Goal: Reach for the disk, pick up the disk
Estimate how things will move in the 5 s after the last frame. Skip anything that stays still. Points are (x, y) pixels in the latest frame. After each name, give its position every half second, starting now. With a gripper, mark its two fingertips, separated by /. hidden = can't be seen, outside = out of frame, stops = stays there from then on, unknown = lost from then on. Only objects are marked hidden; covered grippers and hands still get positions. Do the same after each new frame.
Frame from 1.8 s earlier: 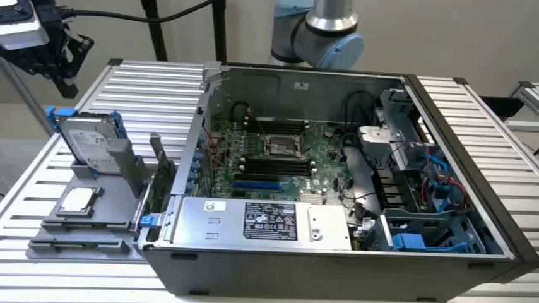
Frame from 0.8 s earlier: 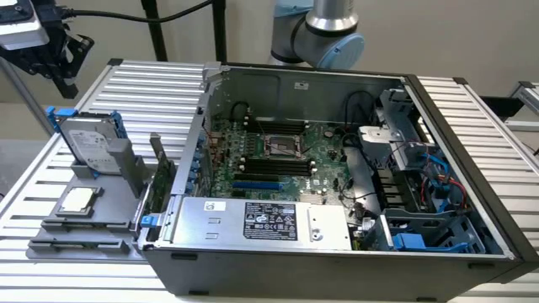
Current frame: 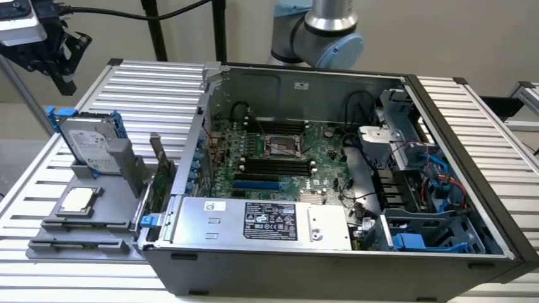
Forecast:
gripper: (76, 98)/(75, 98) (65, 94)/(65, 94) (61, 92)/(61, 92) stops

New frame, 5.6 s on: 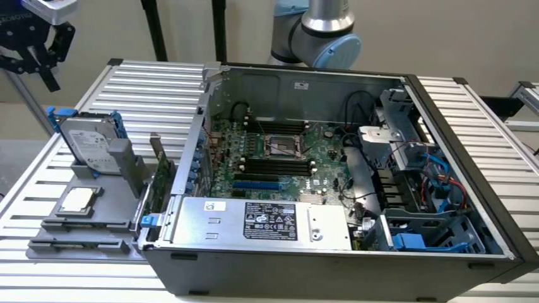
gripper: (59, 93)/(59, 93) (59, 94)/(59, 94) (59, 94)/(59, 94) (59, 95)/(59, 95) (59, 96)/(59, 96) (59, 97)/(59, 97) (60, 97)/(59, 97) (60, 98)/(60, 98) (60, 99)/(60, 99) (59, 103)/(59, 103) (64, 104)/(63, 104)

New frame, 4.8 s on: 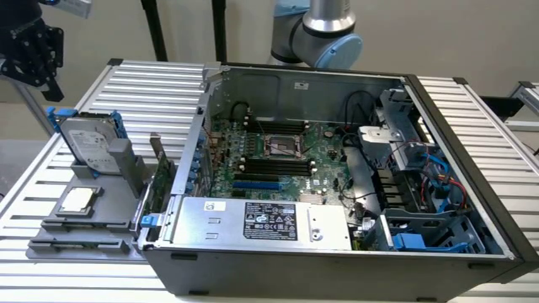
gripper: (62, 104)/(62, 104) (65, 104)/(65, 105) (69, 101)/(63, 109) (72, 96)/(61, 112) (76, 96)/(63, 116) (78, 100)/(65, 120) (79, 103)/(66, 123) (80, 105)/(68, 125) (81, 108)/(69, 127) (82, 111)/(70, 131) (83, 114)/(72, 134)

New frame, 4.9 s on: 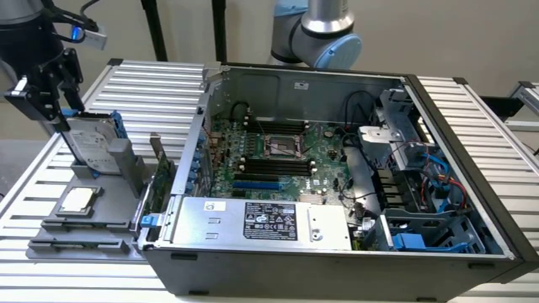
gripper: (83, 114)/(71, 133) (84, 117)/(73, 137) (86, 120)/(75, 139) (86, 121)/(76, 141) stops

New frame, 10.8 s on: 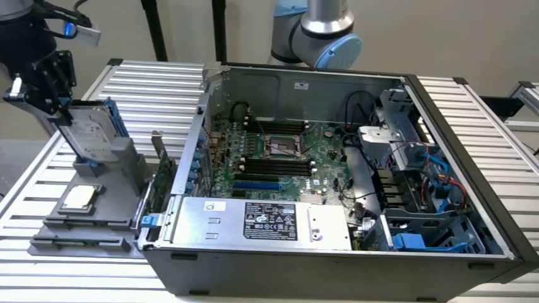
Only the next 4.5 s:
hard disk in blue caddy: (92, 131) (90, 122) (87, 113) (85, 104) (87, 93) (90, 83) (95, 74) (101, 64) (108, 61) (115, 58)
gripper: (77, 118)/(72, 127) (75, 110)/(69, 119) (70, 99)/(65, 109) (67, 89)/(61, 98) (65, 77)/(59, 87) (69, 66)/(63, 76) (75, 57)/(68, 66) (80, 47)/(73, 57) (85, 40)/(79, 50) (93, 39)/(86, 49)

